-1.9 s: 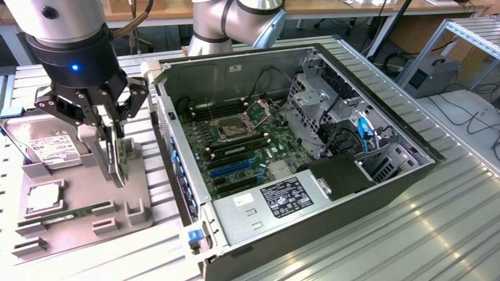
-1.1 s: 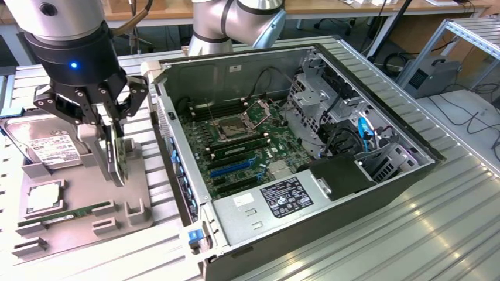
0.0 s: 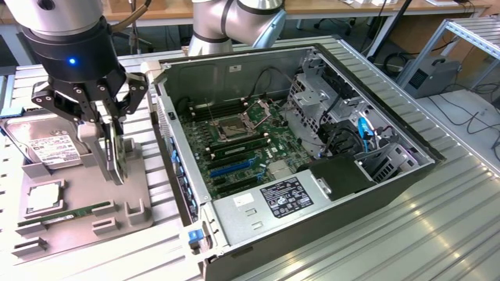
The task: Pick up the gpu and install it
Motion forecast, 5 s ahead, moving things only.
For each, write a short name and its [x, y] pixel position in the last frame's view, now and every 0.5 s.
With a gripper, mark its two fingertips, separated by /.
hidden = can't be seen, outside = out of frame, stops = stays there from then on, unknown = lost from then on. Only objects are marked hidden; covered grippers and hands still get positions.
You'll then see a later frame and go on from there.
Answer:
graphics card: [114, 147] [114, 146] [113, 145] [113, 144] [113, 143] [112, 142] [112, 140] stops
gripper: [120, 132]/[107, 134] [119, 130]/[107, 132] [118, 129]/[106, 131] [118, 129]/[106, 131] [118, 128]/[106, 130] [118, 126]/[105, 128] [117, 124]/[104, 126] stops

